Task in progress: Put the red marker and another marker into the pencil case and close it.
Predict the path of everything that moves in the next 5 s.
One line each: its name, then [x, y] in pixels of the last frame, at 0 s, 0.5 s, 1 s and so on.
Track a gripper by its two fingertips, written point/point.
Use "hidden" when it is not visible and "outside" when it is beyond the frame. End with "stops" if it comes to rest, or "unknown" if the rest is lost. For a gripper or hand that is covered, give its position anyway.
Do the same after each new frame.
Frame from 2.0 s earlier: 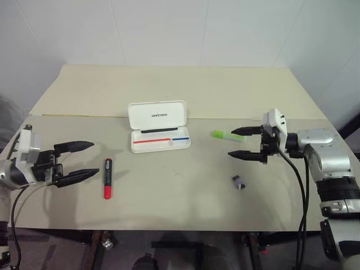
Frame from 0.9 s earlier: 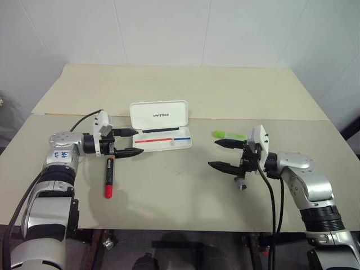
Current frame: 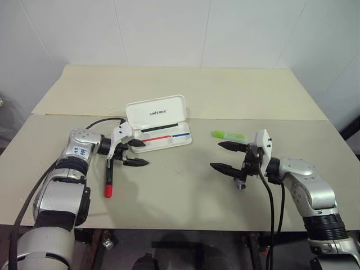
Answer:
white pencil case: [159, 124] [160, 127] [157, 124] [165, 125] [182, 150] stops
left gripper: [146, 145]/[149, 163] [146, 146]/[147, 158] [145, 147]/[146, 151] [143, 150]/[145, 154] [160, 173]/[160, 178] [163, 175]/[163, 180] [172, 169]/[165, 195] [169, 155]/[171, 184] [115, 137]/[148, 136] [99, 156]/[129, 153] [100, 170]/[122, 167]
right gripper: [218, 144]/[210, 164] [217, 140]/[209, 160] [220, 138]/[213, 158] [231, 137]/[228, 159] [233, 144]/[233, 168] [233, 145]/[231, 168] [232, 142]/[229, 165] [229, 143]/[227, 165] [230, 137]/[230, 159] [223, 135]/[223, 158] [221, 135]/[221, 157]

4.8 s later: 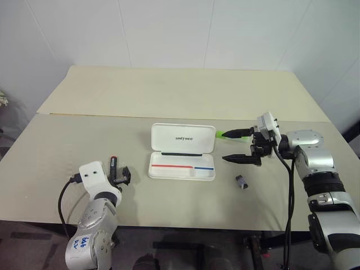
white pencil case: [183, 151] [183, 151] [183, 151] [183, 151] [183, 151] [183, 151] [183, 151] [180, 151] [178, 151] [174, 152] [172, 152]
red and black marker: [114, 175] [110, 174] [110, 158] [145, 146] [169, 151] [177, 150] [182, 159] [179, 160] [177, 160] [173, 160] [171, 161]
green highlighter: [233, 137] [233, 137] [233, 137] [233, 137] [233, 137] [233, 137] [233, 137] [230, 135] [228, 134] [224, 134] [221, 134]
small purple and black eraser: [242, 182] [242, 182] [242, 182] [242, 182] [242, 182] [242, 182] [242, 182] [239, 181] [237, 180] [234, 179] [232, 179]
left gripper: [97, 170]/[127, 167] [104, 170]/[116, 169] [108, 156]/[114, 155] [144, 144]/[148, 147] [168, 148]/[171, 155] [178, 147]/[178, 154] [185, 149]/[183, 161] [182, 146]/[182, 165] [173, 145]/[174, 169] [153, 145]/[155, 172] [140, 145]/[142, 174]
right gripper: [222, 135]/[222, 157] [220, 134]/[220, 156] [219, 133]/[219, 155] [221, 132]/[220, 154] [225, 133]/[223, 156] [228, 136]/[225, 159] [231, 136]/[227, 159] [232, 129]/[225, 151] [224, 123]/[217, 142] [219, 122]/[210, 138] [218, 123]/[206, 136]

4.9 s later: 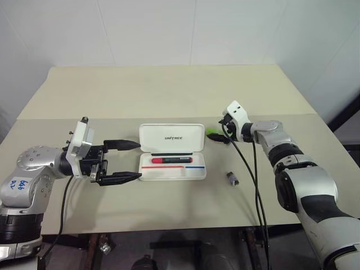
green highlighter: [221, 134] [221, 134] [221, 134] [221, 134] [221, 134] [221, 135] [219, 138] [217, 130] [213, 115] [205, 131] [191, 151]
left gripper: [141, 146]/[142, 174] [138, 144]/[141, 173] [136, 142]/[141, 171] [136, 141]/[141, 170] [136, 140]/[141, 169] [137, 140]/[142, 169] [137, 138]/[142, 168] [139, 139]/[144, 168] [142, 140]/[146, 169] [132, 152]/[134, 182] [120, 163]/[121, 194]
right gripper: [218, 122]/[206, 136] [217, 125]/[205, 138] [217, 126]/[206, 138] [218, 126]/[208, 138] [218, 127]/[208, 139] [218, 129]/[209, 139] [216, 132]/[210, 136] [214, 123]/[208, 128] [210, 109]/[205, 113] [199, 125]/[196, 132] [183, 143]/[182, 155]

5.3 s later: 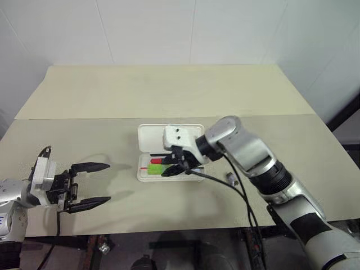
white pencil case: [169, 153] [169, 153] [169, 153] [169, 153] [169, 153] [169, 153] [169, 153] [171, 153] [175, 152] stops
red and black marker: [168, 161] [168, 161] [168, 161] [168, 161] [168, 161] [168, 161] [168, 161] [170, 161] [175, 160] stops
green highlighter: [169, 170] [159, 173] [154, 170] [155, 168] [155, 171] [158, 175] [158, 175] [160, 175] [164, 173] stops
small purple and black eraser: [229, 178] hidden hidden hidden hidden hidden [229, 178] [231, 179] [236, 181] stops
left gripper: [110, 166]/[111, 198] [91, 165]/[95, 195] [88, 166]/[93, 197] [89, 167]/[93, 198] [89, 166]/[94, 197] [90, 164]/[94, 195] [94, 162]/[98, 194] [102, 159]/[106, 190] [109, 152]/[112, 181] [114, 150]/[117, 178] [116, 149]/[118, 177]
right gripper: [162, 162]/[161, 175] [153, 168]/[151, 178] [148, 165]/[146, 174] [149, 164]/[147, 172] [148, 167]/[146, 176] [150, 166]/[148, 181] [171, 155]/[170, 178] [206, 152]/[202, 173] [223, 166]/[215, 185] [236, 171]/[224, 188] [240, 175]/[231, 188]

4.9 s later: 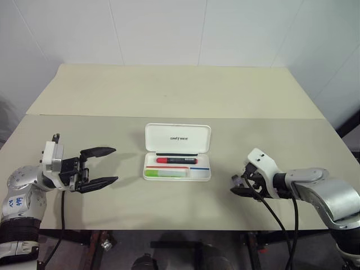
white pencil case: [176, 152] [176, 152] [176, 152] [176, 154] [175, 157] [175, 157] [175, 157] [173, 159] [172, 159] [172, 158] [173, 156]
small purple and black eraser: [237, 181] [234, 177] [204, 163] [201, 169] [197, 175] stops
left gripper: [116, 150]/[118, 178] [115, 148]/[118, 175] [115, 147]/[118, 175] [114, 149]/[117, 178] [113, 152]/[116, 182] [113, 152]/[116, 182] [114, 144]/[120, 170] [116, 138]/[121, 151] [116, 132]/[118, 137] [120, 129]/[121, 131] [132, 130]/[133, 132]
right gripper: [241, 175]/[230, 190] [238, 175]/[232, 181] [208, 160]/[204, 167] [204, 163]/[202, 172] [199, 165]/[200, 177] [198, 161]/[199, 182] [193, 139]/[188, 161] [193, 133]/[186, 154] [199, 131]/[190, 151] [205, 135]/[196, 152] [212, 136]/[200, 153]

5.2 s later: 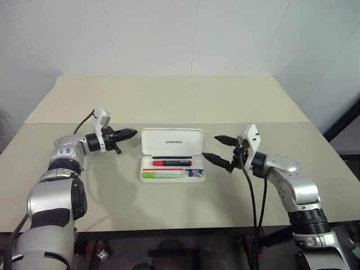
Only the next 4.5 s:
white pencil case: [173, 155] [175, 157] [177, 160] [178, 166] stops
left gripper: [136, 130]/[137, 133] [146, 135]/[147, 137] [155, 138]/[156, 140] [163, 145]/[164, 147] [166, 154]/[166, 157] [168, 161]/[168, 164] [163, 146]/[162, 149] [156, 136]/[156, 141] [147, 147]/[148, 163] [130, 146]/[132, 173]
right gripper: [214, 137]/[202, 154] [218, 137]/[205, 154] [221, 138]/[208, 154] [224, 138]/[211, 157] [225, 136]/[219, 158] [226, 136]/[226, 160] [224, 132]/[224, 155] [222, 129]/[222, 152] [220, 129]/[220, 152] [223, 132]/[223, 153]

